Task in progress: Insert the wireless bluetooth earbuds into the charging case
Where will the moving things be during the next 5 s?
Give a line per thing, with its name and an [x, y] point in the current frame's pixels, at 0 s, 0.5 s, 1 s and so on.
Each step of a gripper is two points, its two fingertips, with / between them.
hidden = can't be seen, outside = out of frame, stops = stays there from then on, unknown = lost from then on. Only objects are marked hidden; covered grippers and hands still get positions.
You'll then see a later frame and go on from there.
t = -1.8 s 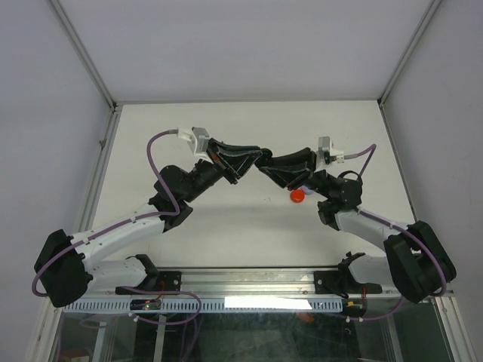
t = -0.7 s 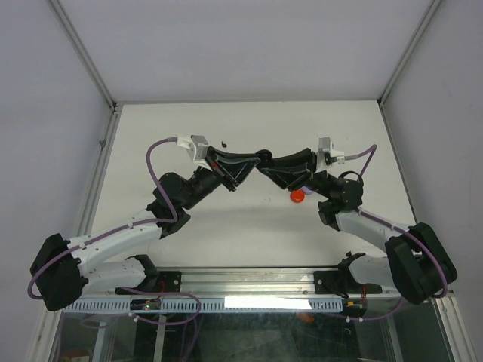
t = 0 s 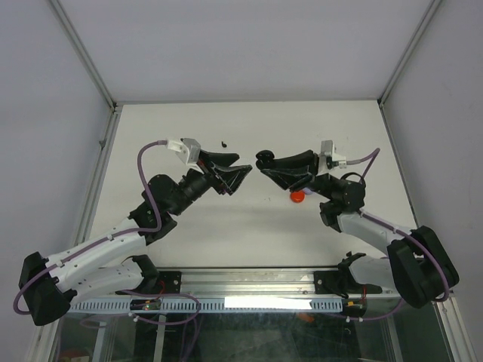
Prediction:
black round charging case: [265, 159] [270, 165] [271, 169] [270, 169] [270, 171] [269, 172] [270, 174] [271, 176] stops
small black earbud: [224, 144] hidden hidden [224, 144] hidden hidden hidden hidden hidden [227, 181] [227, 181]
robot's left gripper: [238, 155]/[251, 165] [222, 147]/[242, 151] [212, 145]/[232, 145] [219, 136]/[236, 139] [224, 141]/[238, 147] [227, 146]/[234, 148] [234, 162]/[236, 164] [230, 176]/[236, 180] [215, 178]/[225, 183] [215, 174]/[229, 177] [223, 176]/[234, 177]
robot's right gripper: [263, 166]/[264, 160] [268, 172]/[270, 167] [269, 176]/[271, 171] [268, 176]/[271, 171] [268, 178]/[271, 173] [267, 179]/[270, 174] [268, 181]/[271, 176] [270, 184]/[272, 179] stops

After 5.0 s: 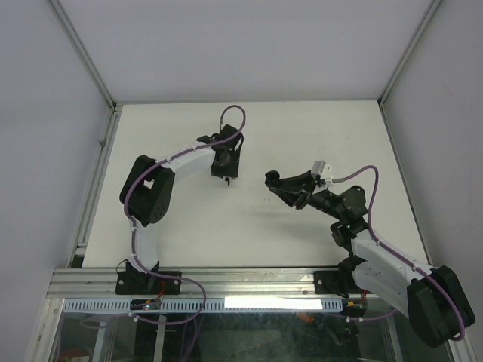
black round charging case: [272, 179] [272, 179] [272, 179] [271, 179] [267, 172] [266, 166] [266, 159] stops
small black earbud: [227, 181] [227, 181] [229, 182] [230, 178] [237, 153] [252, 155] [263, 156] hidden hidden hidden hidden
robot's left gripper: [223, 177]/[234, 178] [225, 180]/[233, 181] [227, 180]/[231, 180] [227, 175]/[231, 175] [235, 147]/[239, 147] [253, 147]/[256, 148] [261, 153]/[264, 155] [263, 149]/[265, 150] [267, 152]/[270, 153] stops
robot's right gripper: [270, 185]/[273, 180] [270, 186]/[272, 181] [270, 186]/[272, 181] [269, 186]/[271, 182] [265, 179]/[268, 175] [262, 173]/[265, 168] [263, 165]/[265, 160] stops

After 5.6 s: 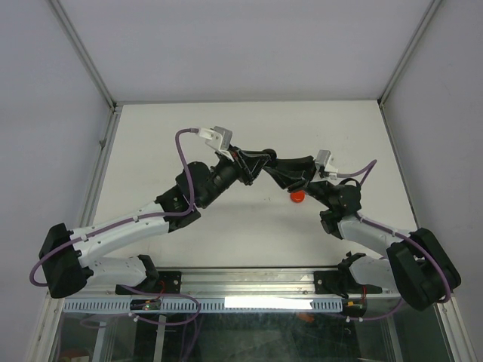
black round charging case: [269, 158] [269, 158] [268, 158] [268, 157] [269, 156] [267, 157] [266, 158] [265, 159] [262, 163] [261, 176] [279, 184]
robot's left gripper: [265, 154]/[269, 155] [262, 155]/[267, 157] [260, 159]/[268, 161] [260, 160]/[273, 163] [264, 160]/[278, 165] [273, 160]/[286, 166] [243, 141]/[259, 147] [260, 155]/[269, 161] [264, 159]/[269, 166] [260, 157]/[263, 167] [212, 149]/[231, 150]
robot's right gripper: [265, 163]/[268, 158] [265, 164]/[267, 158] [264, 163]/[267, 158] [264, 162]/[267, 158] [265, 161]/[268, 157] [264, 162]/[267, 157] [264, 164]/[266, 159] [261, 166]/[263, 161] [259, 167]/[261, 162] [256, 179]/[257, 175] [278, 187]/[280, 186]

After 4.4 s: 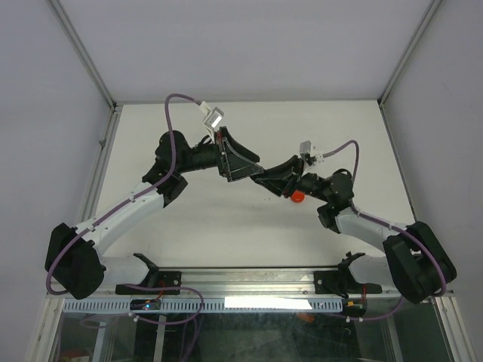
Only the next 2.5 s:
black round charging case: [257, 175] [274, 181] [304, 204] [310, 204] stops
robot's left gripper: [260, 158]/[263, 168] [225, 149]/[241, 152] [167, 158]/[192, 153] [152, 166]/[178, 159] [146, 162]/[173, 157] [130, 158]/[158, 153]
robot's right gripper: [256, 177]/[257, 173] [271, 184]/[273, 182] [302, 206]/[306, 208] [303, 200]/[309, 204] [314, 188]/[333, 201] [349, 161]/[378, 170]

